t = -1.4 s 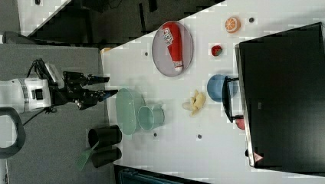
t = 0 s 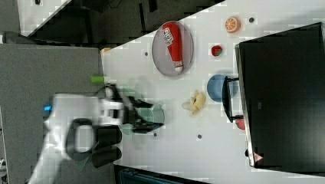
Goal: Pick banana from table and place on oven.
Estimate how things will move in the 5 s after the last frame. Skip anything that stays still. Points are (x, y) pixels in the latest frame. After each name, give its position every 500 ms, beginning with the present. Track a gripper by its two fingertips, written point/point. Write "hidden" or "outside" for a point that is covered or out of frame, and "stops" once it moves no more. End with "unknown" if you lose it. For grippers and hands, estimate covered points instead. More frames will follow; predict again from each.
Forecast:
peeled plush banana: (196, 103) (195, 103) (194, 104) (192, 103) (190, 101) (179, 101) (165, 97) (151, 91) (186, 93) (249, 99) (268, 100)
black two-finger gripper: (153, 105)/(164, 125) (168, 107)/(179, 124) (183, 108)/(195, 123) (190, 107)/(200, 119) (186, 104)/(194, 110) (176, 105)/(182, 110) (161, 102)/(169, 108) (146, 97)/(155, 105) (179, 99)/(191, 108) (239, 105)/(256, 115) (237, 102)/(258, 115)

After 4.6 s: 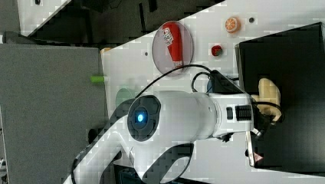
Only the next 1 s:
black two-finger gripper: (256, 107)/(274, 116) (229, 100)/(253, 115) (205, 95)/(233, 114)

